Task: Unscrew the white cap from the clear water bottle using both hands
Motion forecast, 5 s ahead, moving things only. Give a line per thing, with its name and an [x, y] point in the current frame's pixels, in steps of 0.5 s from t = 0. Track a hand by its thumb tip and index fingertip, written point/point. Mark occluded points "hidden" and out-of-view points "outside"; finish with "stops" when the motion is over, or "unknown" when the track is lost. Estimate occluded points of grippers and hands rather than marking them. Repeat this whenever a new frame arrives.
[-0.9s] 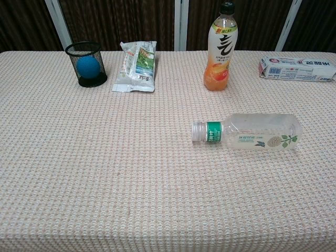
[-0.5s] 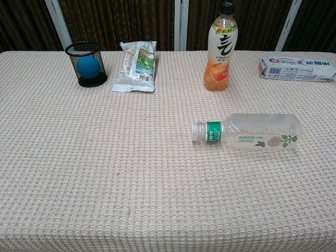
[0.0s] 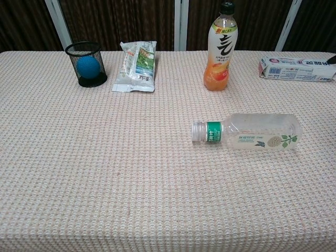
clear water bottle: [249, 131] [249, 131] [244, 121] [212, 82] [169, 56] [143, 53] [139, 52] [136, 58] [139, 52] [137, 52] [135, 55]
white bottle cap: [196, 131] [196, 131] [191, 120] [156, 67] [108, 30] [80, 24] [76, 23] [72, 33] [75, 24] [74, 23] [71, 28]
left robot hand: outside outside outside outside outside [65, 42]/[69, 0] [68, 37]/[74, 0] [68, 32]/[73, 0] [64, 35]/[71, 0] [65, 34]/[71, 0] [62, 30]/[68, 0]
right robot hand: [335, 113]/[327, 62] [277, 146]/[248, 91] [262, 135]/[243, 97] [228, 99]/[218, 64] [187, 77]/[182, 37] [163, 74]/[159, 34] [159, 73]/[155, 33] [156, 79]/[151, 38] [159, 72]/[156, 32] [158, 74]/[154, 33] [157, 77]/[152, 36]

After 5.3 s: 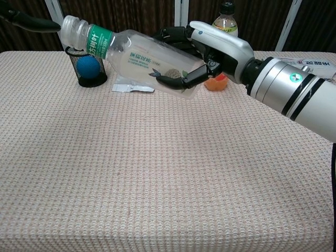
clear water bottle: [134, 57] [141, 43] [139, 43] [138, 44] [138, 44] [138, 44] [148, 50] [182, 64] [195, 80] [191, 101] [195, 110]
white bottle cap: [69, 31] [76, 11] [72, 11] [71, 12] [70, 12] [70, 12] [63, 14] [49, 53] [55, 114] [59, 122] [59, 122]
left robot hand: [60, 28]/[66, 0] [59, 43]/[67, 0] [65, 31]/[73, 0] [66, 26]/[74, 0] [66, 24]/[74, 0] [67, 24]/[73, 0] [60, 26]/[66, 5] [43, 61]/[57, 38] [38, 103]/[57, 72] outside outside
right robot hand: [156, 79]/[151, 38] [164, 66]/[160, 25] [162, 67]/[158, 26] [161, 67]/[158, 26] [161, 67]/[157, 26] [160, 67]/[156, 26] [169, 71]/[165, 31] [199, 80]/[190, 43] [211, 93]/[197, 61] [208, 115]/[187, 75] [261, 105]/[239, 51]

